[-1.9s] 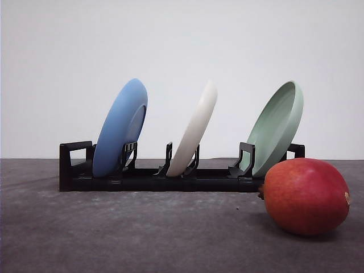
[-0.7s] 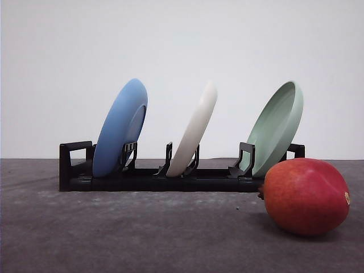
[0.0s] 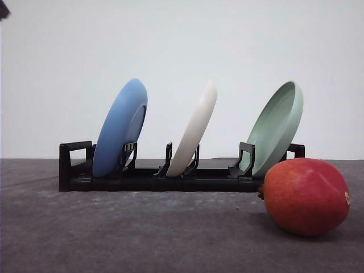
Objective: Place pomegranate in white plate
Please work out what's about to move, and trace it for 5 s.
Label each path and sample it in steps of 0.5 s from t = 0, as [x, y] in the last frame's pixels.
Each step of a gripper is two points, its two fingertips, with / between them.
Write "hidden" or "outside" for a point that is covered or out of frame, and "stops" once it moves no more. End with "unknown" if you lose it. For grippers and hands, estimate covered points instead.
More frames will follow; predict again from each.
white plate: [193, 129] [193, 129] [193, 129] [193, 129] [193, 129] [193, 129] [192, 127] [191, 103] [185, 65] [147, 75] [109, 84]
robot's left gripper: [11, 15]/[12, 15] [27, 23]/[48, 7] [92, 17]/[107, 2] [180, 61]/[201, 57] [204, 105]/[226, 109] [207, 126]/[219, 129] [215, 127]/[216, 127] [214, 95]/[215, 95] [210, 44]/[210, 44] outside [136, 26]/[137, 25]

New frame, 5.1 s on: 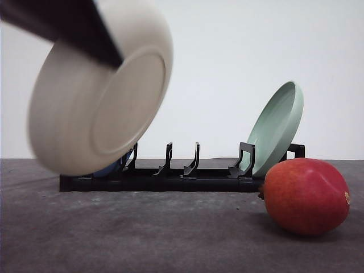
white plate: [101, 86] [131, 174] [148, 187] [154, 205] [152, 220] stops
robot's left gripper: [123, 54]/[123, 54] [115, 188]/[115, 189] [137, 212]/[137, 214] [145, 203]/[137, 225] [151, 177]/[136, 213] [129, 111]/[147, 102] [58, 75]/[81, 67] [1, 80]/[27, 70] outside/[25, 73] stops
robot's right gripper: outside outside outside outside outside outside outside outside [316, 113]/[352, 129] [273, 175]/[317, 184] [276, 209]/[310, 215]

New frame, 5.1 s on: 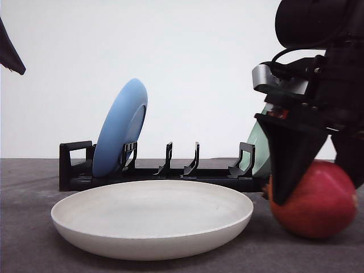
red pomegranate: [312, 198] [244, 135] [160, 147] [162, 181] [162, 183] [161, 186] stops
robot's left gripper: outside/[25, 74] outside/[25, 74] outside/[25, 74] outside/[25, 74] outside/[25, 74] outside/[25, 74] outside/[25, 74] outside/[25, 74] outside/[21, 80] [6, 86]/[6, 86] [3, 89]/[3, 89]
robot's right gripper: [283, 210]/[318, 216] [193, 125]/[223, 138] [123, 159]/[157, 168] [126, 187]/[160, 193] [127, 188]/[165, 193] [125, 191]/[172, 197] [124, 116]/[166, 129] [192, 90]/[223, 105] [298, 127]/[331, 139] [333, 135]/[334, 136] [333, 134]/[334, 135]

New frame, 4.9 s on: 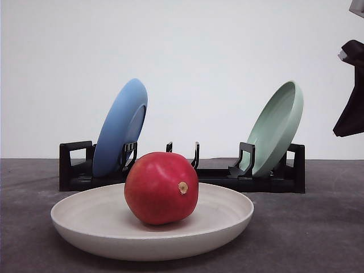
robot's left gripper: [3, 89]/[3, 89] outside outside outside stops
robot's right gripper: [333, 134]/[334, 135] [333, 134]/[334, 135] [333, 134]/[334, 135] [333, 134]/[334, 135] [333, 134]/[334, 135] [354, 104]/[355, 105] outside outside stops

